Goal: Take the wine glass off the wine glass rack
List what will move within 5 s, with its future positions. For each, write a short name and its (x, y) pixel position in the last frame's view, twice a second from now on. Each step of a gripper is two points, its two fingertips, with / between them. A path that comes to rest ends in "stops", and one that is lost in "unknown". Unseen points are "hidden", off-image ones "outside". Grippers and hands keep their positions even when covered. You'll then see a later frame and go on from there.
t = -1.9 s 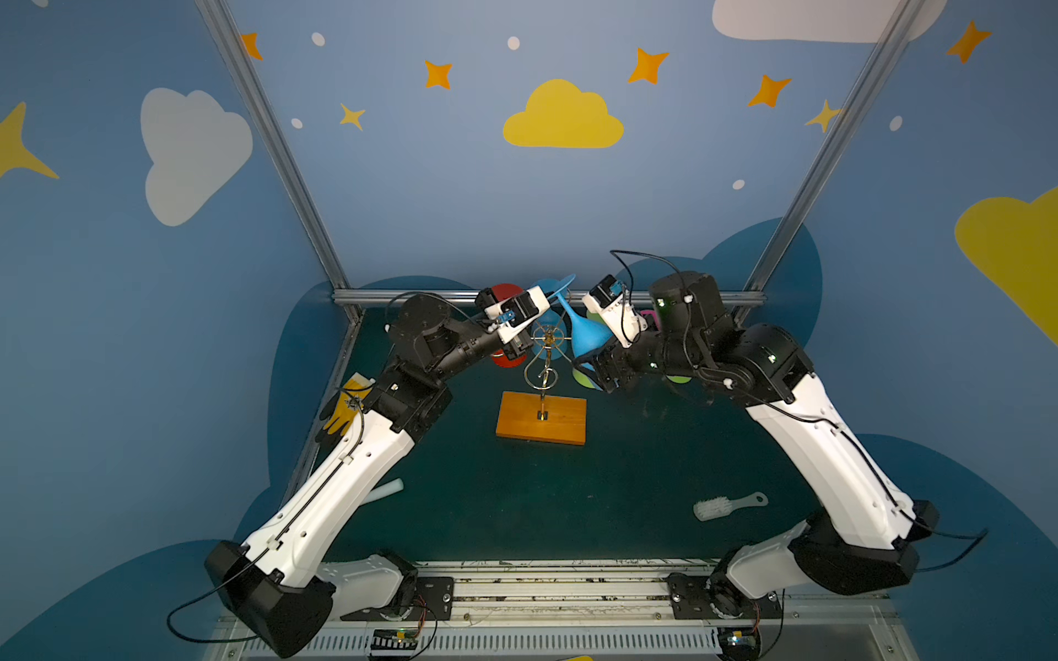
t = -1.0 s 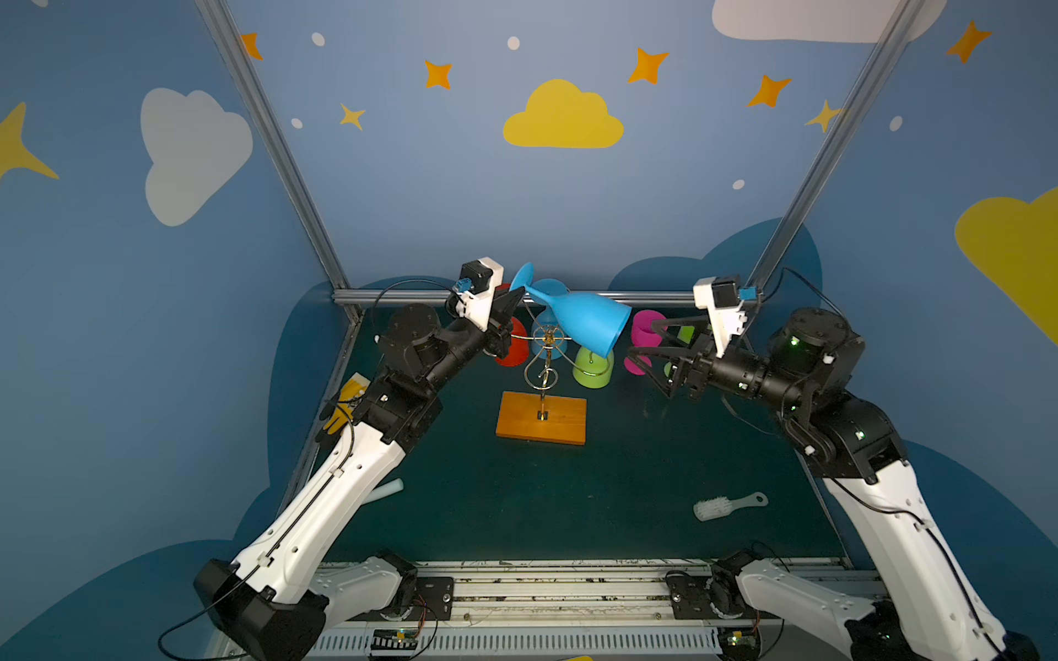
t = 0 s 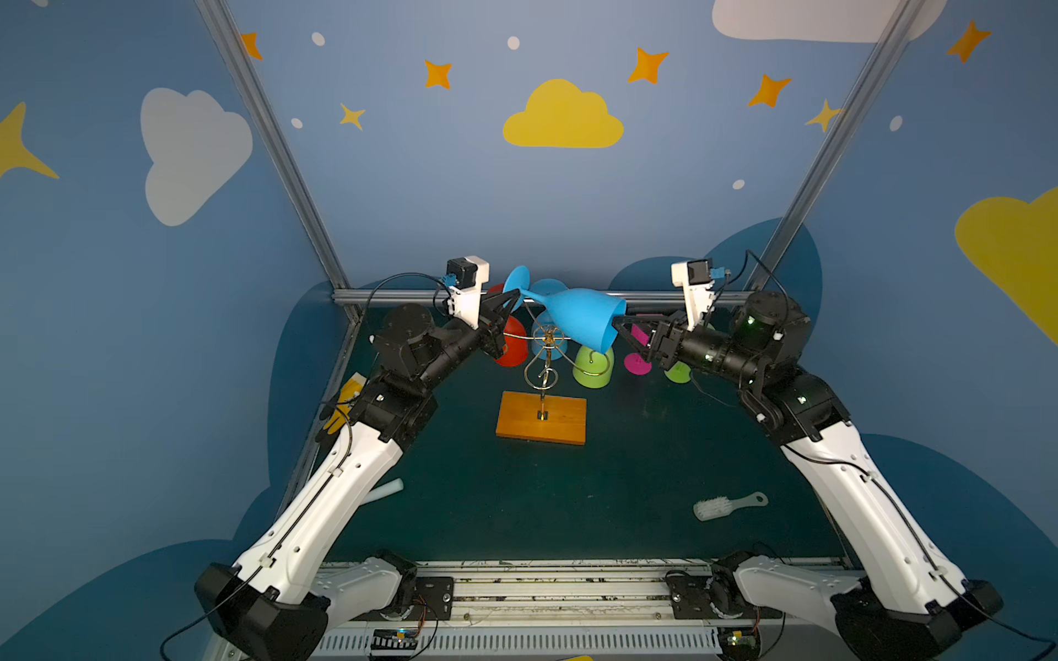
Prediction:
blue plastic wine glass: (574, 312) (580, 306) (606, 323) (664, 375) (711, 412) (722, 391) (732, 369) (727, 360) stops
left gripper: (514, 289)/(519, 294) (510, 290)/(521, 297) (496, 294)/(509, 302) (465, 301)/(475, 309) (440, 307)/(447, 314) (436, 305)/(442, 311) (431, 303)/(437, 309) stops
right gripper: (613, 324)/(622, 316) (616, 318)/(626, 309) (638, 334)/(648, 325) (688, 384)/(697, 373) (729, 419)/(737, 406) (736, 392)/(741, 381) (743, 366)/(746, 355) (737, 352)/(742, 344) (739, 350)/(742, 342) (744, 345)/(741, 327) (765, 319)/(760, 307)

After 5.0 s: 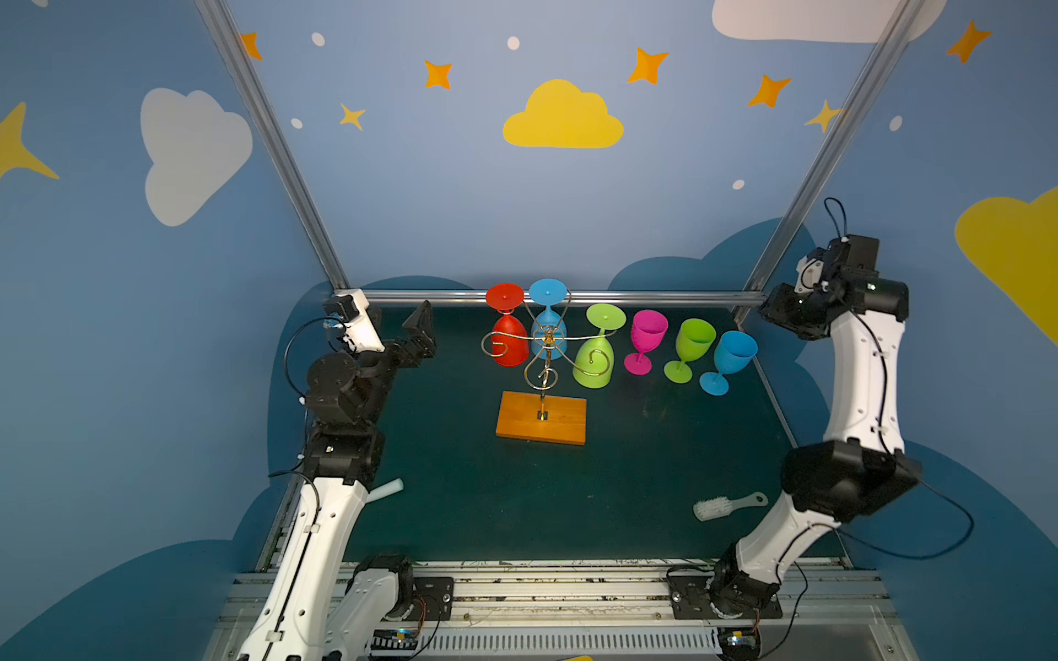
red plastic wine glass: (508, 327) (508, 327) (508, 327) (508, 327) (508, 327) (508, 327) (509, 320) (501, 311) (506, 307) (512, 306) (514, 315)
left gripper: (425, 299)/(431, 306) (436, 294)/(440, 303) (452, 292)/(454, 302) (475, 290)/(472, 300) (492, 287)/(488, 297) (499, 291)/(498, 296) (498, 292)/(498, 297) (498, 289)/(498, 294) (498, 286)/(498, 289) (504, 284)/(504, 289) (505, 296)/(505, 300)
right gripper: (765, 319)/(760, 307) (719, 355)/(720, 336) (665, 379)/(669, 366) (645, 397)/(648, 379) (641, 402)/(643, 383) stops

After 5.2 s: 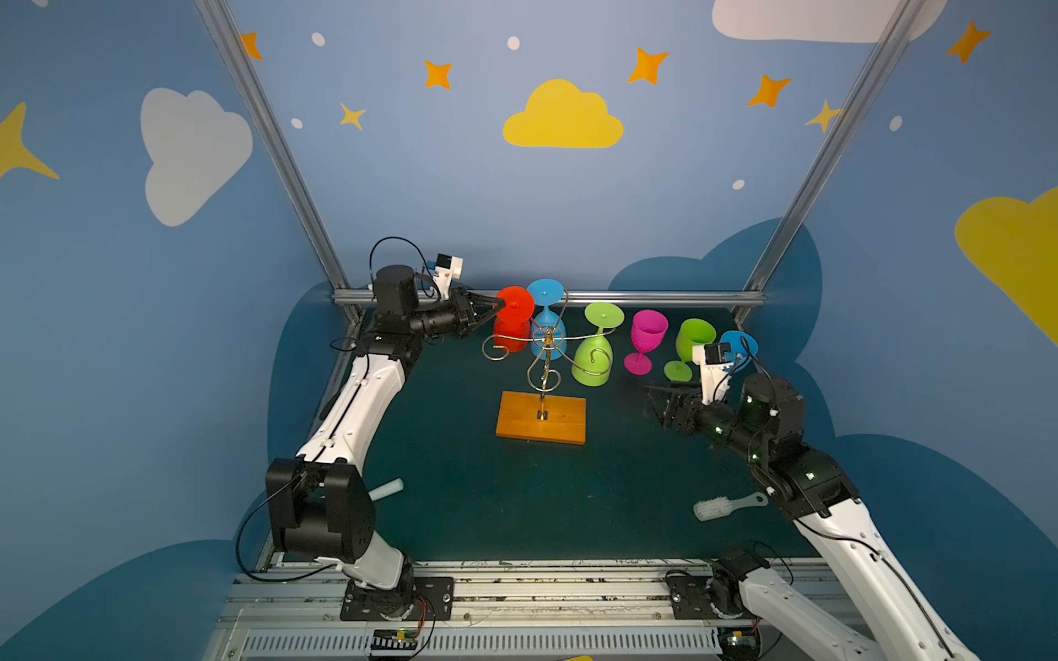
red plastic wine glass: (514, 319) (506, 324) (488, 325) (469, 326) (420, 284) (442, 251) (503, 268) (542, 286) (555, 291) stops
left gripper: (506, 301)/(506, 304) (498, 306)/(498, 309) (479, 307)/(479, 311) (461, 309)/(461, 314) (403, 271)/(405, 274) (417, 242)/(419, 247) (474, 253)/(476, 258) (515, 267)/(516, 272) (531, 273)/(531, 278) stops
right gripper: (645, 407)/(646, 387) (646, 408)/(648, 388) (646, 408)/(649, 388) (646, 408)/(650, 388) (650, 398)/(653, 378) (636, 359)/(646, 334) (600, 342)/(627, 304) (571, 342)/(596, 297) (555, 326)/(582, 284) (548, 321)/(575, 274) (546, 325)/(576, 286)

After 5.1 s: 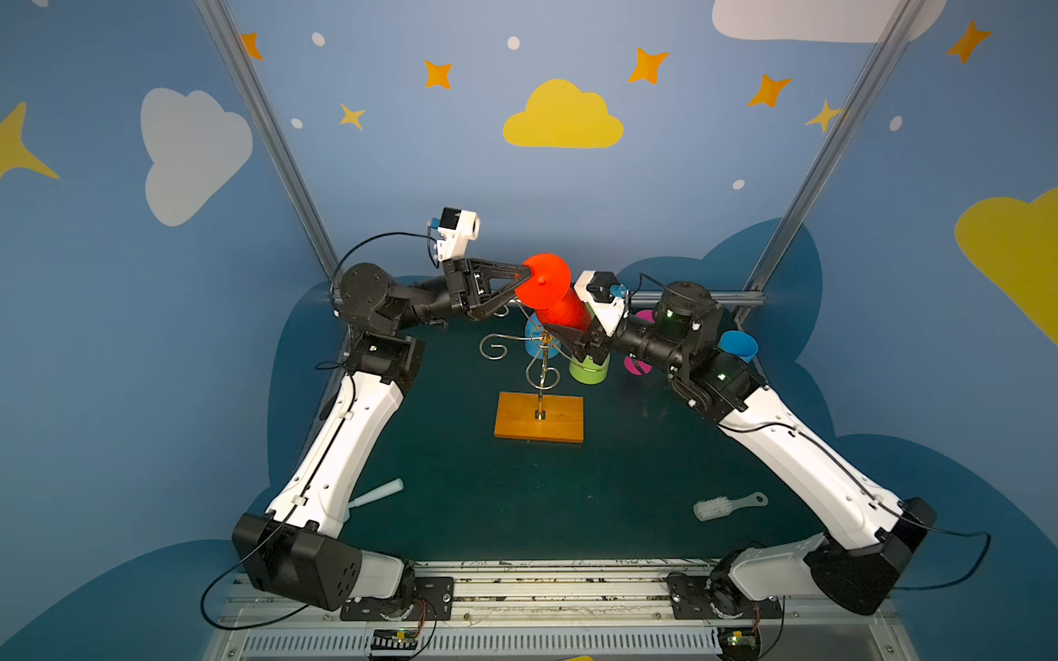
red plastic wine glass: (552, 294) (594, 307) (611, 320) (599, 329) (587, 331) (580, 335) (579, 336) (581, 338) (587, 330) (584, 308) (581, 305)
left gripper: (532, 268)/(532, 273) (526, 276)/(533, 286) (531, 283)/(543, 302) (545, 288)/(558, 317) (547, 288)/(558, 317) (542, 281)/(554, 317) (544, 288)/(552, 310) (547, 295)/(552, 303) (539, 292)/(543, 296) (525, 287)/(530, 292) (522, 287)/(527, 292)
right gripper: (546, 327)/(577, 291) (584, 339)/(618, 312) (601, 349)/(635, 329) (591, 356)/(623, 339) (580, 360)/(612, 343) (572, 364)/(603, 346) (570, 363)/(603, 346) (572, 362)/(606, 345) (598, 360)/(631, 338) (635, 349)/(658, 328) (630, 333)/(644, 322)

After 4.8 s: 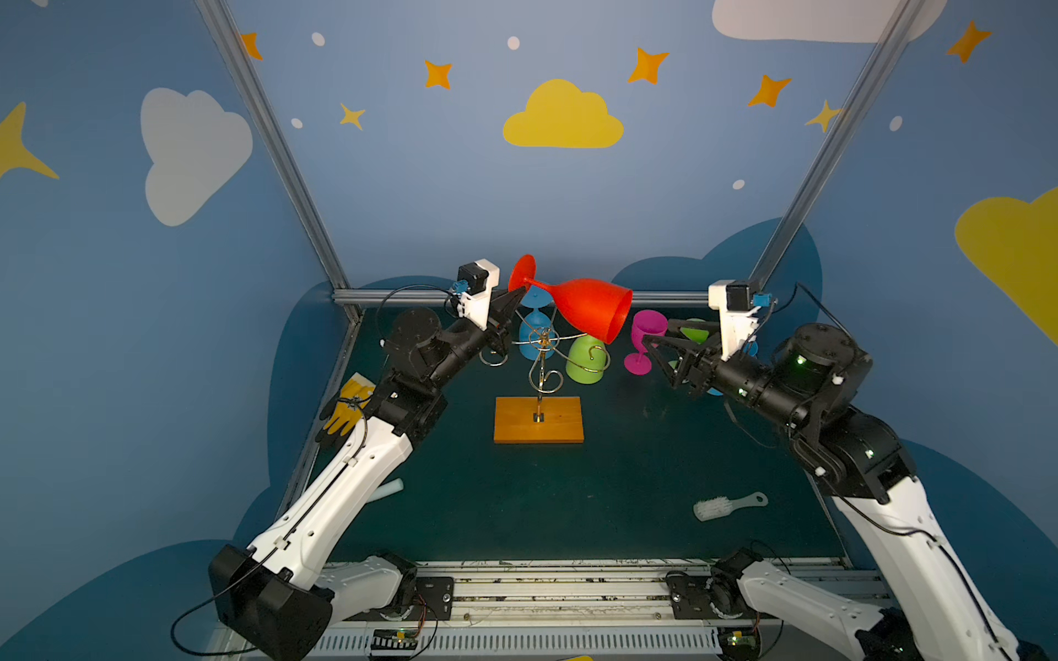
red plastic wine glass: (580, 304) (583, 306) (586, 309) (658, 300) (705, 355) (666, 381) (642, 369) (636, 377) stops
left gripper: (521, 286)/(526, 291) (522, 289)/(529, 294) (521, 294)/(535, 300) (511, 297)/(524, 299) (467, 295)/(474, 302) (452, 310)/(460, 316) (440, 316)/(447, 323) (435, 319)/(441, 326) (437, 317)/(443, 323) (440, 305)/(445, 314) (458, 289)/(463, 299)
right gripper: (643, 342)/(658, 329) (621, 324)/(632, 314) (623, 320)/(633, 307) (692, 316)/(700, 306) (730, 371)/(735, 358) (679, 377)/(682, 365) (648, 358)/(653, 350) (639, 362)/(647, 356) (639, 358)/(657, 359) (650, 346)/(665, 340) (663, 345)/(671, 334)

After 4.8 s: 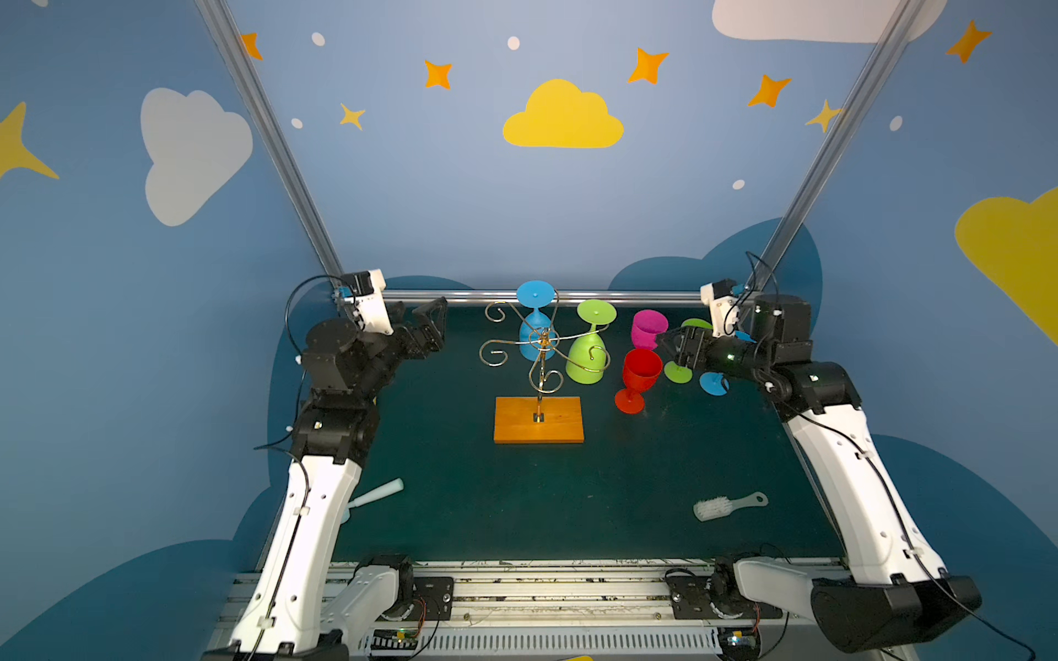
left gripper: (441, 299)/(446, 309) (477, 278)/(483, 287) (509, 269)/(515, 276) (529, 276)/(531, 283) (532, 283)/(532, 290) stops
right gripper: (656, 340)/(670, 330) (670, 351)/(674, 338) (677, 360)/(675, 345) (676, 364)/(674, 349) stops

